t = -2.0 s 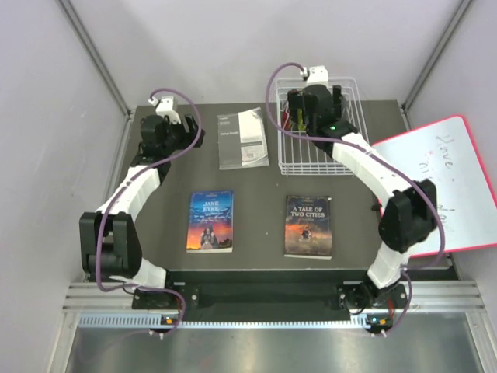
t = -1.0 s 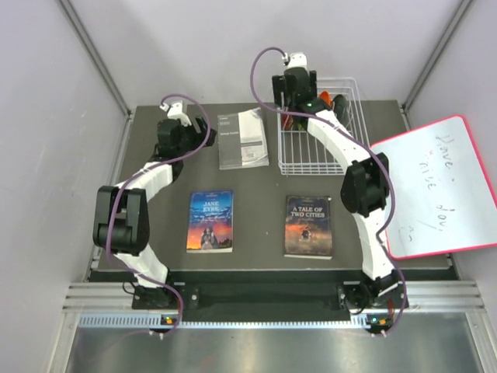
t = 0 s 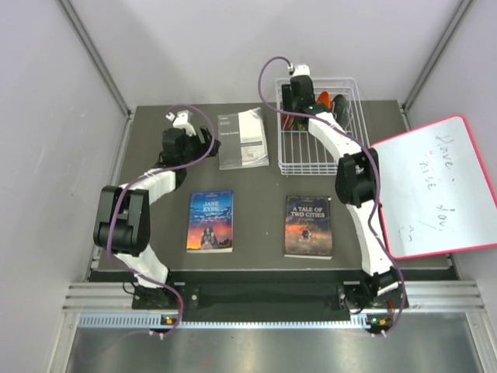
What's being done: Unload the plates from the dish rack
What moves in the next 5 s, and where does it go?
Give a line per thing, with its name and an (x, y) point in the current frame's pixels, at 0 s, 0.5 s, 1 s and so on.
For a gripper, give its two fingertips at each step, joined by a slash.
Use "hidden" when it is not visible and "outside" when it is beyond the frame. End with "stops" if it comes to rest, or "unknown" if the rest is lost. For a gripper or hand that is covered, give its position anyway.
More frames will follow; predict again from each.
red floral plate: (289, 111) (291, 111) hidden (287, 94) (269, 140) (256, 146) (252, 143) (230, 144) (183, 148) (186, 155) (186, 159)
robot's left gripper: (202, 145)/(219, 143) (199, 148)/(217, 145) (194, 150)/(216, 147) (206, 148)/(226, 146) (234, 140)/(240, 136) (237, 143)/(241, 139) (242, 141)/(243, 141) (209, 143)/(211, 142) (173, 152)/(175, 150) (175, 159)/(177, 156) (167, 165)/(178, 154)
robot's right gripper: (288, 105)/(301, 103) (292, 106)/(294, 106) (290, 107)/(293, 107) (300, 86)/(303, 86) (276, 135)/(278, 135) (261, 142)/(263, 142) (256, 138)/(257, 138) (271, 129)/(281, 132) (284, 118)/(297, 120) (290, 106)/(306, 108) (298, 104)/(315, 106)

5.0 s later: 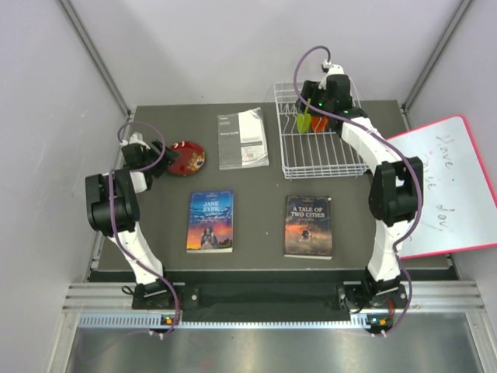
lime green plate: (305, 113) (305, 113) (305, 113) hidden hidden (262, 136) (249, 143) (239, 147) (193, 149) (184, 157) (181, 157)
robot's left gripper: (168, 165)/(179, 154) (158, 170)/(173, 156) (169, 145)/(187, 134) (180, 146)/(198, 137) (182, 146)/(200, 138) (208, 142)/(222, 138) (232, 143)/(242, 141) (239, 141)/(240, 141) (176, 148)/(177, 147) (174, 160)/(175, 159) (170, 159)/(172, 157)
robot's right gripper: (297, 104)/(315, 106) (303, 103)/(319, 104) (303, 111)/(313, 110) (307, 111)/(308, 111) (315, 105)/(316, 105) (295, 110)/(296, 110) (265, 141)/(266, 141) (264, 146)/(270, 146) (283, 129)/(293, 129) stops

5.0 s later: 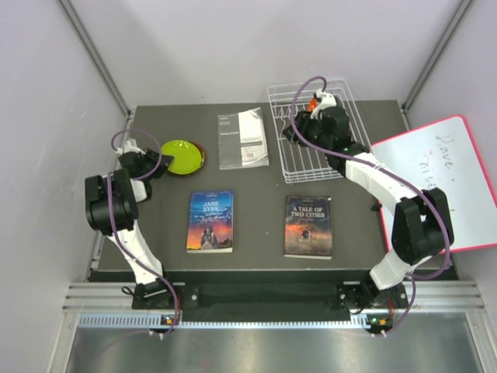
orange plate: (317, 113) hidden (317, 113) (316, 114) (315, 114) hidden (322, 96) (275, 138) (258, 144) (255, 146) (228, 150)
robot's left gripper: (170, 160)/(173, 157) (165, 160)/(177, 147) (166, 157)/(182, 145) (190, 153)/(208, 145) (196, 152)/(214, 145) (199, 152)/(218, 147) (208, 149)/(225, 145) (227, 146)/(238, 142) (237, 145)/(246, 143) (241, 141)/(241, 141) (200, 136)/(200, 136)
robot's right gripper: (284, 131)/(295, 132) (292, 119)/(307, 119) (308, 115)/(323, 115) (318, 110)/(331, 110) (323, 114)/(324, 114) (327, 115)/(328, 115) (334, 100)/(335, 100) (286, 138)/(287, 138) (267, 145)/(268, 145) (262, 147)/(265, 147) (288, 133)/(297, 134)

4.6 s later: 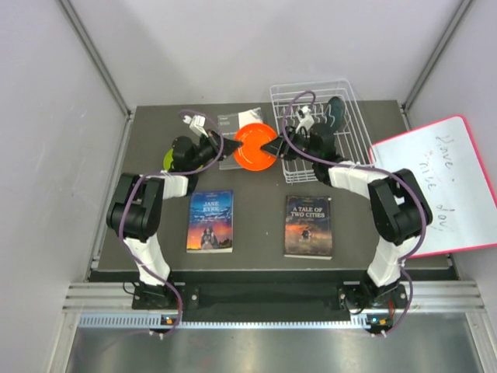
orange plate: (256, 147) (224, 150) (192, 154) (181, 157) (184, 160) stops
dark teal plate: (335, 114) (335, 114) (335, 114) (335, 114) (335, 114) (335, 114) (335, 114) (334, 114) (337, 115) (339, 106) (336, 99)
robot's left gripper: (240, 142)/(240, 142) (190, 137)/(190, 137) (168, 152)/(168, 152) (165, 160)/(167, 159) (155, 168)/(171, 157) (177, 147)/(192, 139) (215, 145)/(230, 142) (222, 149)/(237, 146) (223, 151)/(237, 148) (223, 149)/(237, 147) (225, 146)/(239, 145)
robot's right gripper: (261, 147)/(266, 148) (292, 130)/(301, 131) (299, 132)/(309, 133) (300, 132)/(310, 133) (303, 128)/(314, 129) (321, 104)/(338, 107) (332, 107)/(350, 109) (335, 114)/(341, 115) (339, 115)/(341, 115) (348, 109)/(350, 110) (346, 98)/(349, 99)

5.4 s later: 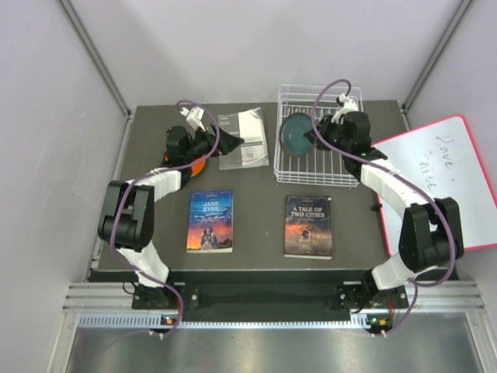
dark teal plate: (297, 134) (274, 143) (262, 146) (258, 146) (255, 146) (241, 146) (188, 143) (185, 154) (182, 157) stops
robot's left gripper: (232, 141)/(243, 140) (237, 139)/(247, 139) (246, 143)/(247, 142) (245, 143)/(247, 143) (248, 144)/(249, 144) (228, 143)/(230, 142) (179, 143)/(181, 142) (176, 155)/(178, 154) (172, 160)/(179, 155) (163, 162)/(179, 152) (163, 153)/(182, 144)
robot's right gripper: (306, 134)/(308, 134) (281, 143)/(283, 143) (268, 147)/(269, 148) (264, 145)/(265, 146) (263, 145)/(264, 146) (273, 138)/(281, 140) (282, 131)/(292, 132) (283, 137)/(293, 138) (283, 140)/(293, 141) (287, 141)/(298, 142) (295, 142)/(308, 142)

